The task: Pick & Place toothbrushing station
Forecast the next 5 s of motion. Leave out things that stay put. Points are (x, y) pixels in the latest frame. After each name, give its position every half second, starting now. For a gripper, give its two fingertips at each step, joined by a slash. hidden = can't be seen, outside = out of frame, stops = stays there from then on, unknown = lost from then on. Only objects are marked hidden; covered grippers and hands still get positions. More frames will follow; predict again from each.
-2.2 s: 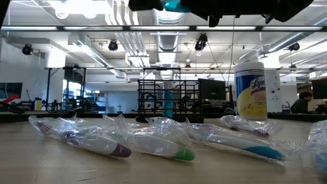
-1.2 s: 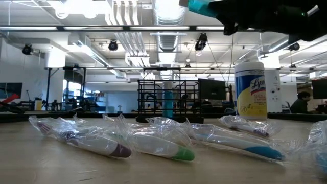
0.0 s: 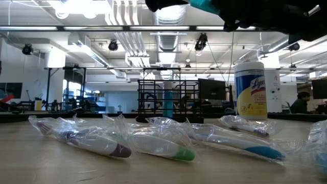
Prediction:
teal mouthwash bottle: (202, 3) (202, 3) (199, 2) (194, 1) (186, 18) (178, 40) (169, 61) (171, 65) (172, 64) (173, 66) (174, 74)
robot's left gripper: (186, 1)/outside outside outside outside (152, 1)/outside (163, 31)/(162, 29) (165, 54)/(161, 54) (173, 51)/(169, 51) (166, 53)/(161, 53) (169, 54)/(164, 55) (171, 63)/(165, 63)
robot's right gripper: (211, 1)/(209, 4) (211, 1)/(209, 4) (211, 1)/(209, 4) (212, 0)/(207, 6) (217, 13)/(213, 19) (237, 14)/(232, 22) (245, 12)/(239, 20) stops

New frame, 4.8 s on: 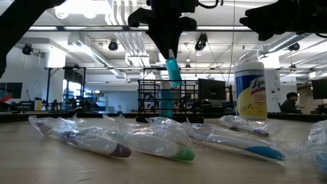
teal mouthwash bottle: (174, 70) (175, 80) (176, 90) (178, 96) (177, 100) stops
robot's left gripper: (170, 58)/(165, 59) (172, 71)/(166, 71) (175, 78)/(169, 79) (177, 81)/(171, 82) (179, 81)/(170, 82) (180, 76)/(173, 77) (159, 32)/(153, 28) outside (100, 38)/(100, 38) (95, 52)/(95, 52) (95, 43)/(95, 43)
robot's right gripper: (245, 13)/(239, 20) (245, 13)/(239, 20) (245, 13)/(239, 20) (245, 13)/(239, 20) (245, 13)/(239, 20) (245, 13)/(239, 20) (245, 13)/(239, 20) (245, 13)/(239, 20) (245, 8)/(240, 18) (240, 27)/(235, 38) (245, 64)/(248, 75)

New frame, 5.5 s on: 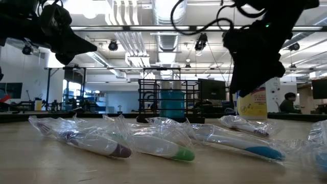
wrapped purple toothbrush: (247, 126) (247, 126) (255, 127) (266, 119) (224, 60) (189, 26) (174, 25) (171, 23) (170, 22) (163, 21) (144, 22)
wrapped light blue toothbrush: (317, 152) (317, 152) (317, 152) (316, 159) stops
robot's left gripper: (94, 46)/(94, 46) (94, 46)/(94, 46) (94, 47)/(94, 47) (94, 47)/(94, 47) (94, 43)/(94, 43) (111, 20)/(108, 14) outside outside outside outside outside
robot's right gripper: (231, 94)/(240, 98) (223, 117)/(233, 116) (231, 134)/(239, 131) (232, 116)/(232, 116) (196, 20)/(196, 20) outside outside outside outside outside outside

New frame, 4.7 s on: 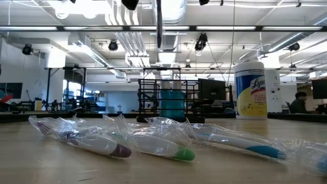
wrapped purple toothbrush: (159, 21) (133, 22) (138, 35) (144, 51) (144, 58) (142, 61) (143, 65) (144, 72) (146, 79) (147, 82) (147, 82)
robot's left gripper: outside outside (134, 7)/(134, 7) (144, 29)/(144, 28) (146, 31)/(146, 31) (143, 37)/(143, 37) (145, 45)/(145, 44) (148, 63)/(149, 62) (147, 50)/(147, 45) (132, 11)/outside (99, 16)/(98, 15)
robot's right gripper: outside outside outside (223, 5)/(222, 7) (223, 4)/(222, 6) (224, 8)/(223, 10) (225, 12)/(224, 13) (225, 10)/(224, 12) (225, 10)/(224, 12) (225, 11)/(224, 13) (225, 14)/(224, 16)

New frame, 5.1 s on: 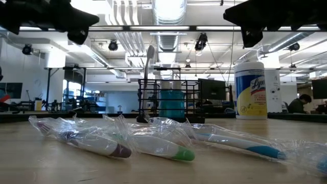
wrapped blue toothbrush: (220, 139) (220, 139) (220, 139) (220, 139) (220, 139) (179, 131) (139, 123) stops
wrapped light blue toothbrush: (316, 159) (316, 159) (316, 159) (316, 159) (316, 159) (269, 97) (222, 36) hidden hidden hidden (166, 1)
robot's left gripper: (95, 17)/(95, 16) (94, 19)/(93, 18) (94, 27)/(93, 26) (94, 26)/(93, 25) (96, 19)/(95, 18) (101, 21)/(100, 20) (108, 16)/(105, 12) outside outside outside (179, 2)/outside
robot's right gripper: (224, 14)/(223, 16) (263, 59)/(262, 60) (322, 69)/(303, 78) outside outside (323, 121)/(322, 120) (250, 46)/(250, 46) (210, 2)/(210, 2) outside stops

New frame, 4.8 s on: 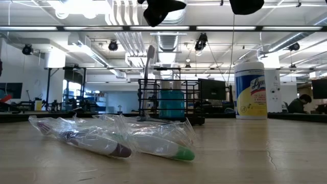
wrapped light blue toothbrush: hidden (163, 4) (153, 10) (134, 9) (123, 3) (128, 4) (133, 5) hidden hidden hidden (139, 1)
robot's left gripper: (181, 4)/outside (177, 1)/outside (173, 2)/(173, 0) outside outside outside outside outside outside outside outside

